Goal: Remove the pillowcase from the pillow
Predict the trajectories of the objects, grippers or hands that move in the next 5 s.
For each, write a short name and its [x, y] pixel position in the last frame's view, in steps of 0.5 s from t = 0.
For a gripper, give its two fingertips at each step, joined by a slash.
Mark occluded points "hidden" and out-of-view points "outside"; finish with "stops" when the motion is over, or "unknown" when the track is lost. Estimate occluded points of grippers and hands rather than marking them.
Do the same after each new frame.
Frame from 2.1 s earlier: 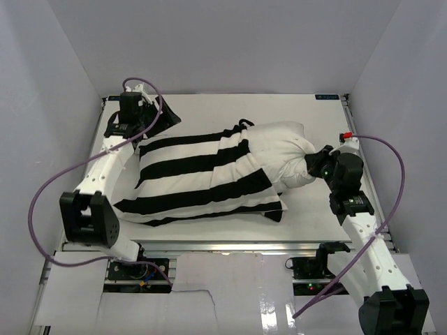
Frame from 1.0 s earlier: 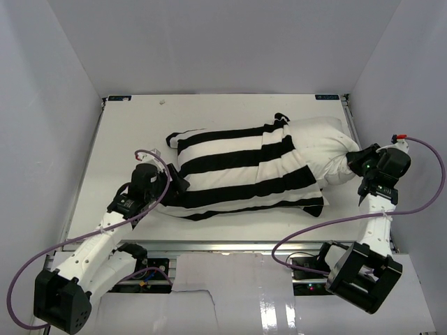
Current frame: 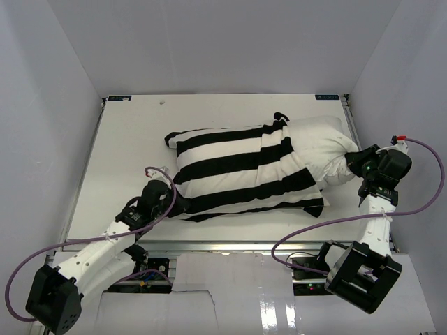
black and white striped pillowcase: [243, 170] [238, 157] [212, 153] [205, 154] [192, 158] [178, 162] [175, 163] [174, 162] [175, 162] [183, 163] [182, 163]
white pillow: [278, 159] [274, 152] [259, 152] [254, 152] [234, 152] [222, 159] [220, 163] [222, 163] [231, 163] [238, 166] [238, 166]
robot's left gripper: [188, 205]/[190, 204] [163, 151]/[163, 151] [127, 143]/[127, 143] [121, 145]/[121, 145] [142, 117]/[154, 109] [222, 123]/[238, 122] [225, 130]/[239, 132] [226, 125]/[226, 125] [183, 121]/[183, 121] [161, 127]/[178, 122] [209, 178]/[226, 182]
robot's right gripper: [347, 154]/[347, 154] [346, 154]/[346, 155] [333, 155]/[333, 155] [330, 155]/[330, 156] [303, 144]/[303, 144] [272, 166]/[284, 161] [275, 144]/[290, 147] [274, 152]/[274, 152] [292, 152]/[292, 152] [298, 155]/[298, 155] [296, 155]/[296, 155]

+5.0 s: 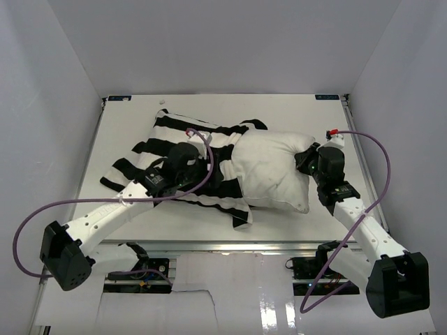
black and white striped pillowcase: [182, 163] [182, 163] [180, 158] [177, 146] [174, 134] [176, 134] [177, 134] [185, 141] [204, 151] [219, 149] [221, 140]
white pillow: [238, 166] [238, 166] [236, 163] [233, 155] [229, 148] [231, 147] [231, 145] [243, 145] [266, 148] [276, 143] [278, 137]
robot's left gripper: [207, 173]/[224, 178] [234, 205]/[250, 212] [229, 207]/[229, 207] [196, 185]/[196, 185] [208, 168]/[208, 168] [211, 167]/[211, 167] [203, 168]/[203, 168] [193, 161]/[193, 161] [179, 139]/[201, 137] [162, 167]/[186, 164] [176, 160]/[176, 160]
robot's right gripper: [296, 155]/[296, 155] [298, 155]/[298, 155] [300, 152]/[300, 152] [313, 144]/[313, 144] [273, 135]/[292, 130] [234, 170]/[248, 150] [231, 180]/[246, 160] [265, 150]/[265, 150] [287, 138]/[287, 138] [298, 127]/[298, 127] [300, 127]/[300, 127]

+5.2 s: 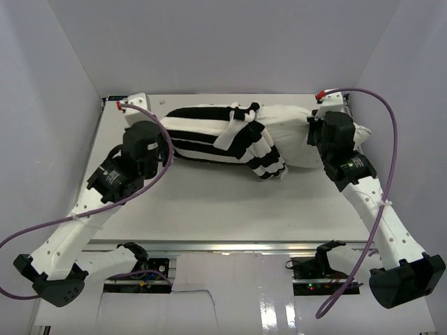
black and white striped pillowcase: [221, 137] [208, 136] [220, 138] [221, 131] [223, 128] [223, 127] [221, 126] [219, 129] [217, 134] stops
white pillow: [279, 135] [267, 139] [274, 141] [277, 141] [280, 146] [280, 146] [282, 146] [282, 141] stops
robot's left gripper: [159, 129]/[159, 129] [116, 101]/[116, 101] [156, 104]/[156, 104] [163, 123]/[183, 120] [212, 140]/[231, 144] [237, 165]/[252, 170] [220, 148]/[220, 148] [197, 131]/[197, 131] [183, 141]/[201, 138] [171, 171]/[188, 167] [167, 175]/[184, 169]
robot's right gripper: [313, 124]/[313, 124] [320, 117]/[320, 117] [312, 119]/[312, 119] [294, 113]/[310, 113] [292, 130]/[314, 129] [267, 179]/[286, 172] [271, 177]/[292, 172] [304, 164]/[328, 167] [274, 157]/[296, 150] [271, 168]/[286, 160] [279, 159]/[279, 159]

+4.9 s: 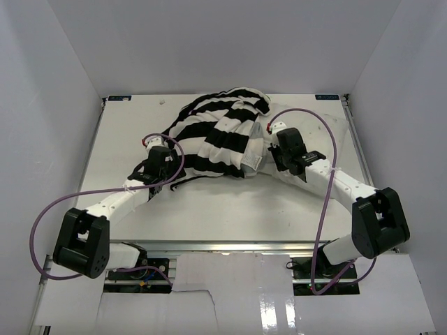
black and white striped pillowcase: [217, 135] [218, 134] [226, 119] [202, 121] [191, 123] [187, 124] [181, 124] [145, 127] [106, 154] [142, 149] [173, 148]
white pillow: [283, 142] [282, 141] [280, 136] [275, 137] [275, 140] [275, 140] [275, 142] [284, 159] [278, 179] [265, 177] [265, 172]
robot's left gripper: [166, 176]/[183, 170] [178, 177]/[183, 175] [159, 123]/[159, 123] [111, 105]/[111, 105] [99, 103]/[99, 103] [92, 103]/[92, 103] [87, 102]/[87, 102] [44, 93]/[44, 93] [96, 98]/[96, 98] [184, 100]/[184, 100] [170, 72]/[170, 72]
robot's right gripper: [279, 160]/[279, 160] [280, 156]/[280, 156] [299, 150]/[299, 150] [312, 145]/[312, 145] [320, 148]/[320, 148] [326, 151]/[326, 151] [329, 151]/[329, 151] [349, 158]/[349, 158] [322, 150]/[322, 150] [306, 143]/[306, 143] [303, 142]/[303, 142]

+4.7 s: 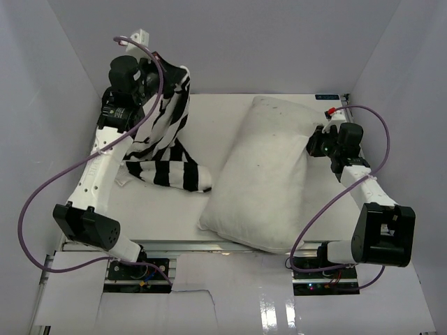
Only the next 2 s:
black and white striped pillowcase: [163, 146] [181, 150] [191, 152] stops
white pillow: [263, 175] [267, 169] [270, 165] stops
robot's left gripper: [187, 72]/[187, 72] [151, 113]/[151, 113] [132, 137]/[148, 125] [199, 148]/[220, 147] [217, 158]/[235, 170]
robot's right gripper: [303, 142]/[303, 142] [301, 140]/[301, 140] [297, 124]/[316, 123] [264, 145]/[284, 139] [273, 159]/[292, 151]

